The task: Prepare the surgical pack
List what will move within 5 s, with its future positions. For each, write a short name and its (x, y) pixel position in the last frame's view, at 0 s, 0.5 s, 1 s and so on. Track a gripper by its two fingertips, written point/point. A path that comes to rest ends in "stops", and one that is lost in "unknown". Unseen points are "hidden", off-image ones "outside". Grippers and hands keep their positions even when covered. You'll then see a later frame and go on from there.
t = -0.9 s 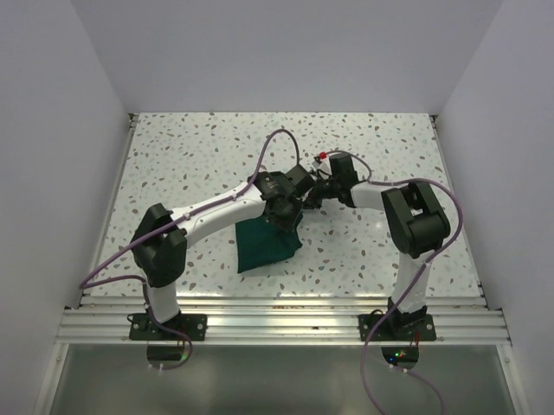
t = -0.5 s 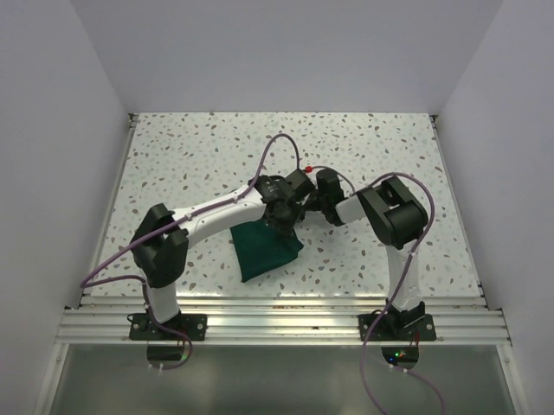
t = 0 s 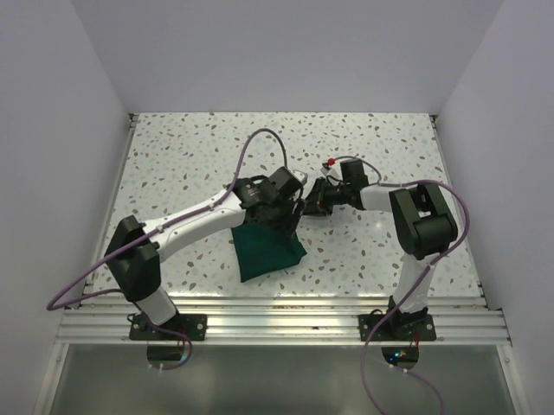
folded green surgical drape: (263, 235) (258, 234) (256, 233) (256, 233) (253, 235) stops
robot's left gripper: (273, 224)/(293, 232) (263, 211)/(268, 212) (270, 219)/(274, 219) (269, 215)/(273, 215) (272, 218)/(275, 218) (272, 219)/(275, 219) (272, 223)/(275, 224) (276, 233)/(278, 234) (270, 227)/(276, 227) (278, 254)/(283, 254) (249, 227)/(260, 227)
robot's right gripper: (296, 211)/(297, 213) (281, 223)/(282, 224) (283, 223)/(283, 223) (280, 218)/(281, 219) (272, 217)/(272, 217) (274, 217)/(275, 217) (273, 225)/(274, 225) (294, 208)/(294, 208) (283, 201)/(283, 201) (263, 210)/(263, 210) (267, 207)/(267, 207)

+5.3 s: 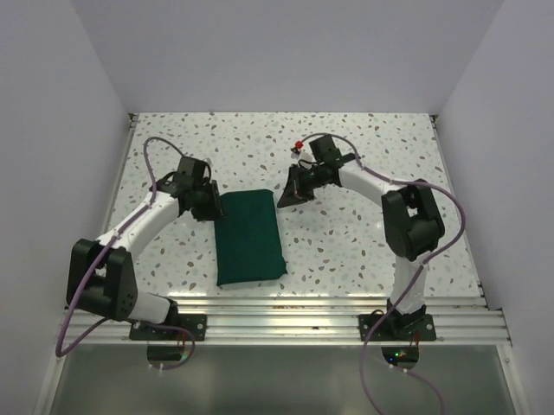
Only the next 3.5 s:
folded green surgical drape: (249, 237) (248, 235) (245, 231) (244, 222) stops
robot's left gripper: (218, 218)/(225, 216) (214, 218)/(217, 217) (243, 188)/(245, 187) (263, 175)/(270, 174) (244, 188)/(247, 187) (252, 236)/(254, 236) (249, 242)/(251, 242) (233, 230)/(250, 230)
robot's right gripper: (278, 206)/(279, 206) (290, 251)/(291, 251) (273, 240)/(274, 241) (276, 240)/(277, 241) (265, 218)/(266, 219) (273, 224)/(274, 224) (278, 228)/(279, 229) (293, 223)/(314, 227)

